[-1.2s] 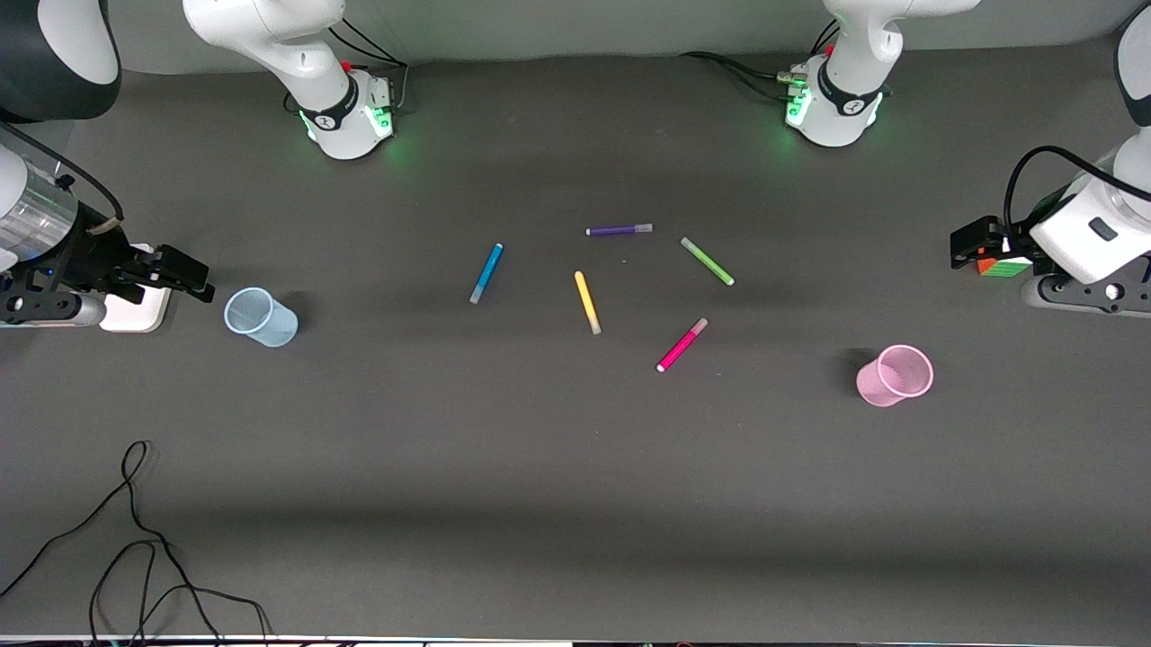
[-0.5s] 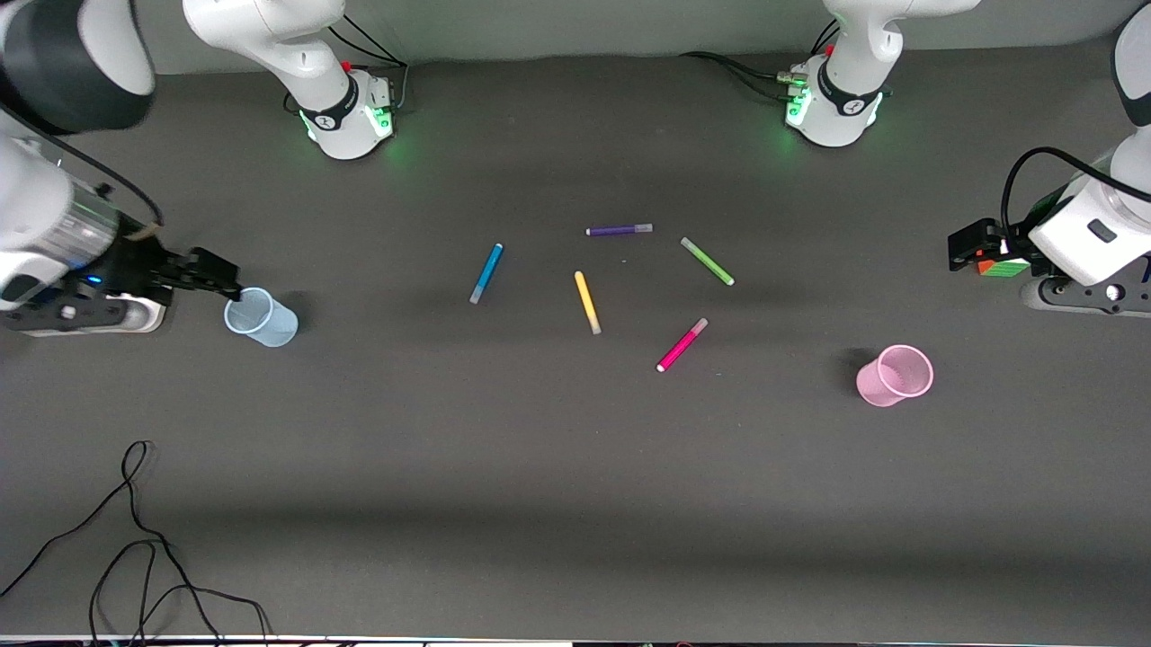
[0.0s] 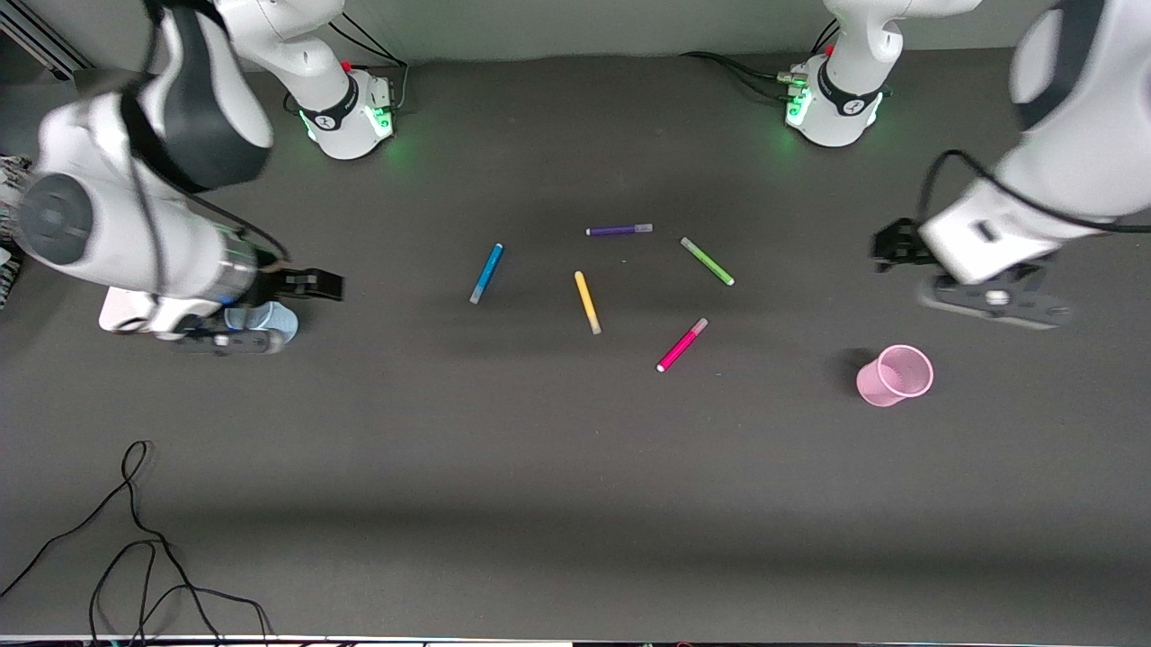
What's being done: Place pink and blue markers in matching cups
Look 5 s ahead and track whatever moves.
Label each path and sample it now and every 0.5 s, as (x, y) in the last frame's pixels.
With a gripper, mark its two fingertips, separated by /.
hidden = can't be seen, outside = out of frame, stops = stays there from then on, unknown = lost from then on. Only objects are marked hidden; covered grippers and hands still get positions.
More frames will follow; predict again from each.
blue marker: (486, 273) (486, 273) (486, 273) (486, 273) (486, 273) (486, 273) (489, 273) (450, 274) (402, 278) (317, 303) (254, 321)
pink marker: (682, 345) (682, 345) (682, 345) (682, 345) (682, 345) (682, 345) (683, 348) (696, 355) (728, 360) (867, 349) (955, 339)
robot's left gripper: (885, 267)/(958, 281) (737, 279)/(795, 310) (700, 304)/(749, 335) (687, 310)/(728, 340) (682, 307)/(717, 336) (685, 312)/(715, 336) (696, 323)/(703, 328) (699, 326)/(706, 331) (731, 323)/(739, 328) (865, 295)/(875, 298) (969, 293)/(980, 294)
robot's right gripper: (279, 294)/(337, 294) (365, 291)/(418, 293) (415, 294)/(459, 301) (446, 287)/(486, 298) (458, 289)/(493, 300) (472, 291)/(484, 295) (474, 291)/(482, 294) (464, 286)/(471, 289) (379, 298)/(388, 300) (298, 329)/(308, 330) (218, 339)/(229, 339)

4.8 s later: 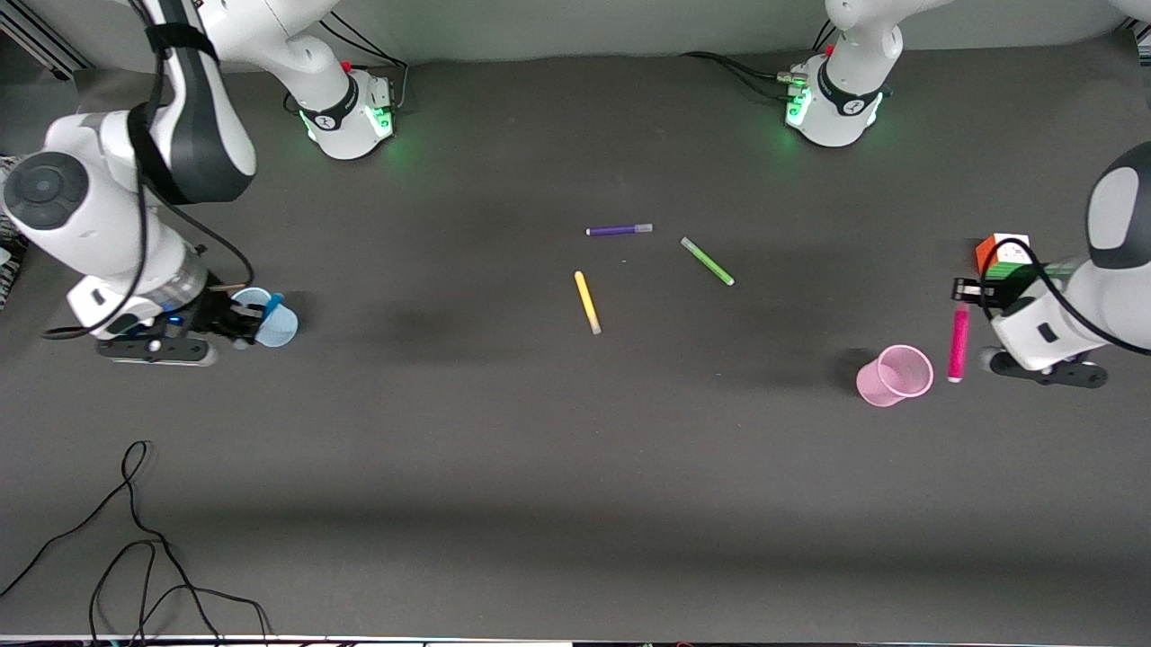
blue marker: (261, 320) (241, 322) (237, 323) (245, 320) (253, 315) stops
pink marker: (959, 341) (948, 336) (924, 337) (912, 349) (905, 359) (897, 365) stops
robot's left gripper: (956, 294)/(967, 295) (970, 289)/(980, 290) (921, 293)/(930, 295) (910, 310)/(920, 311) (915, 320)/(926, 322) (914, 325)/(966, 331) (949, 329)/(1016, 331) (966, 314)/(1036, 312) (966, 293)/(1040, 291) (966, 280)/(1040, 278) (963, 277)/(1038, 276)
robot's right gripper: (243, 338)/(254, 339) (197, 338)/(208, 337) (226, 331)/(235, 330) (232, 328)/(241, 327) (222, 326)/(249, 324) (197, 320)/(249, 318) (184, 320)/(241, 317) (142, 310)/(206, 307) (116, 270)/(183, 266) (141, 252)/(208, 245) (130, 262)/(197, 259)

